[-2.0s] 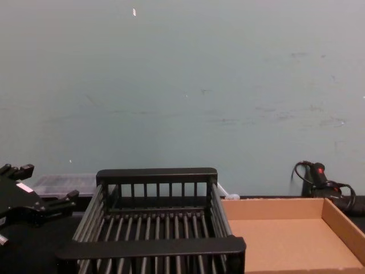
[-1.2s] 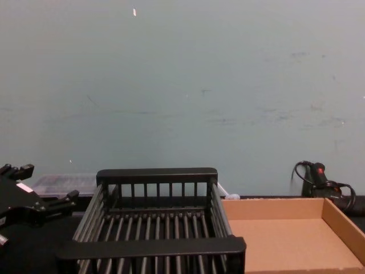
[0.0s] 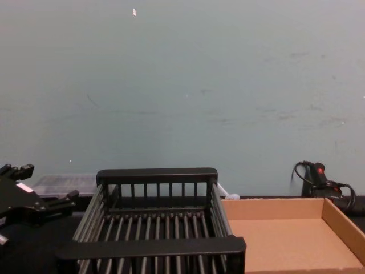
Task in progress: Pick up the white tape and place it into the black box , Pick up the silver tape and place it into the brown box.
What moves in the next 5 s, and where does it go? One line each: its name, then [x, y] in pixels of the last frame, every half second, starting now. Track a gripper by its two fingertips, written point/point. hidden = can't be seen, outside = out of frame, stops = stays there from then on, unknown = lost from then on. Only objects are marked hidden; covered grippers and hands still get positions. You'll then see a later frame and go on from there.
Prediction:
white tape roll: hidden hidden hidden hidden hidden hidden hidden [298, 207] [249, 187] [213, 185] [202, 201]
right gripper: outside outside outside outside outside outside outside [307, 192]/[310, 188] [258, 171]/[262, 169] [223, 165]/[227, 162] [213, 163]/[221, 158]

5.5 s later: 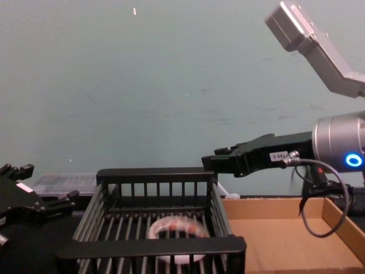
right gripper: [203, 163]/[216, 155] [196, 167]/[222, 151] [200, 176]/[234, 155] [237, 211]/[268, 184] [274, 245]/[301, 214] [303, 272]/[328, 237] outside outside outside outside outside

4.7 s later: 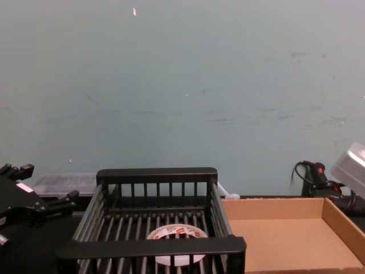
silver tape roll: hidden hidden hidden hidden hidden [303, 224] [308, 227] [308, 253] stops
right gripper: outside outside outside outside outside [303, 211]/[310, 205] [307, 203]/[313, 198] [303, 205]/[314, 195] [295, 209]/[320, 191] [311, 206]/[337, 188] [332, 201]/[358, 186]

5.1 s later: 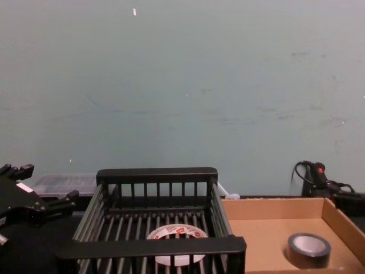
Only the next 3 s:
right gripper: [336, 200]/[362, 186] [349, 215]/[364, 199] [354, 221]/[364, 204] stops

